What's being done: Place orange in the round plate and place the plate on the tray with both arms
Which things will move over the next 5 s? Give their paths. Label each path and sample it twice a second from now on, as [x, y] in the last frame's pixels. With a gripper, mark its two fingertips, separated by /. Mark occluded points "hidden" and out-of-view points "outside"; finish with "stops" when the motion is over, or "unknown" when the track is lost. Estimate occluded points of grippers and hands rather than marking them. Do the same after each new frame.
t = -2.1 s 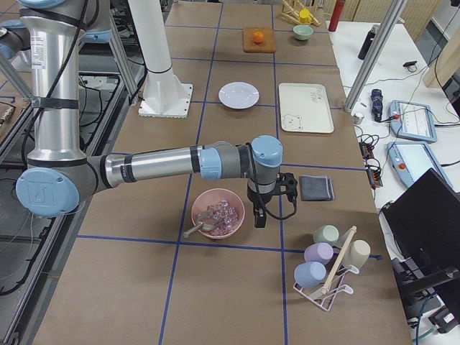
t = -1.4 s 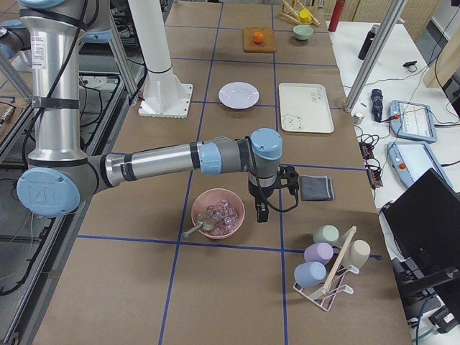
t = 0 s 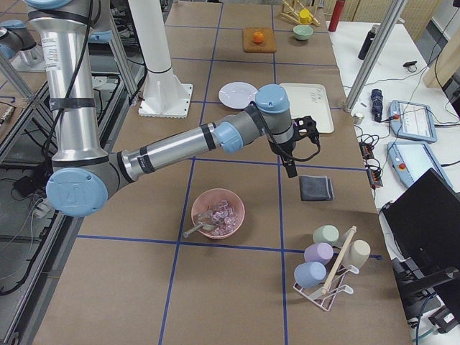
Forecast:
orange: [258, 37] [258, 37] [258, 37] [258, 37] [258, 37] [260, 36] [262, 35] [260, 44] [252, 63] [245, 78] hidden
robot's left gripper: outside [271, 12]/[268, 17] [260, 30]/[257, 36] [259, 33]/[256, 40] [261, 37]/[259, 43] [261, 38]/[258, 44] [262, 38]/[260, 43] [272, 34]/[271, 41] [262, 55]/[263, 63] [246, 81]/[248, 89] [244, 91]/[245, 100]
robot's right gripper: [284, 155]/[292, 175] [273, 128]/[273, 146] [258, 125]/[256, 142] [256, 125]/[254, 142] [256, 125]/[254, 142] [256, 126]/[254, 143] [256, 124]/[255, 141] [257, 115]/[253, 132] [257, 107]/[251, 124] stops

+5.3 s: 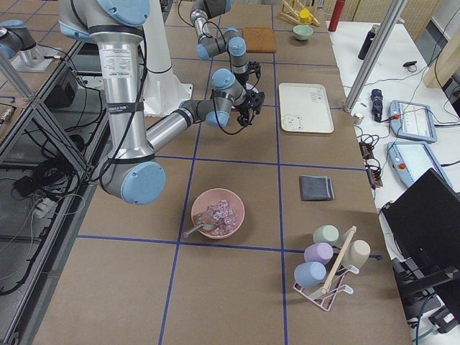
robot's left gripper: [244, 90]/[246, 101] [257, 61]/[257, 71] [276, 25]/[273, 35] [278, 4]/[275, 13] outside stops
robot's right gripper: [256, 107]/[250, 124] [255, 103]/[248, 120] [246, 97]/[237, 113] [237, 95]/[228, 110] [231, 97]/[221, 110] [227, 100]/[220, 109] [226, 100]/[222, 106] [228, 100]/[226, 103] [231, 100]/[228, 105] [234, 99]/[230, 106] [236, 100]/[233, 104]

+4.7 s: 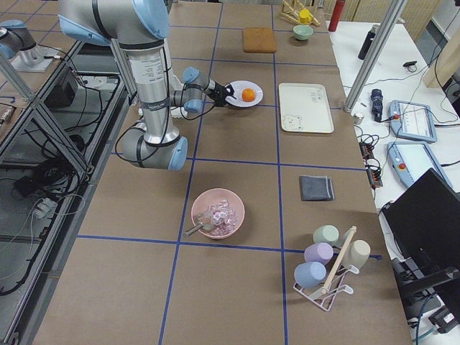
orange: [248, 95] [250, 94] [256, 91] [267, 87] [279, 82] [300, 92] [314, 100] stops
round white plate: [243, 93] [245, 92] [250, 89] [261, 84] [273, 79] [294, 89] [309, 96] [307, 99] stops
robot's right gripper: [235, 99]/[231, 105] [235, 100]/[234, 103] [239, 92]/[238, 94] [244, 86]/[244, 87] [262, 83]/[262, 84] [287, 93]/[287, 94] [299, 96]/[298, 97] [290, 92]/[284, 100] [275, 103]/[269, 117] [274, 119]/[274, 131] [277, 140]/[284, 153]

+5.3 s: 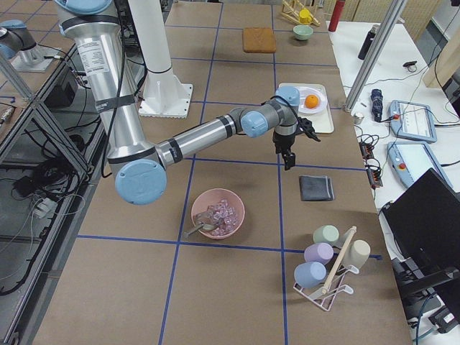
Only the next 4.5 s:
robot's right gripper: [278, 154]/[287, 169] [272, 186]/[281, 206] [252, 211]/[258, 234] [246, 217]/[251, 241] [244, 219]/[248, 243] [245, 217]/[250, 241] [246, 214]/[251, 238] stops

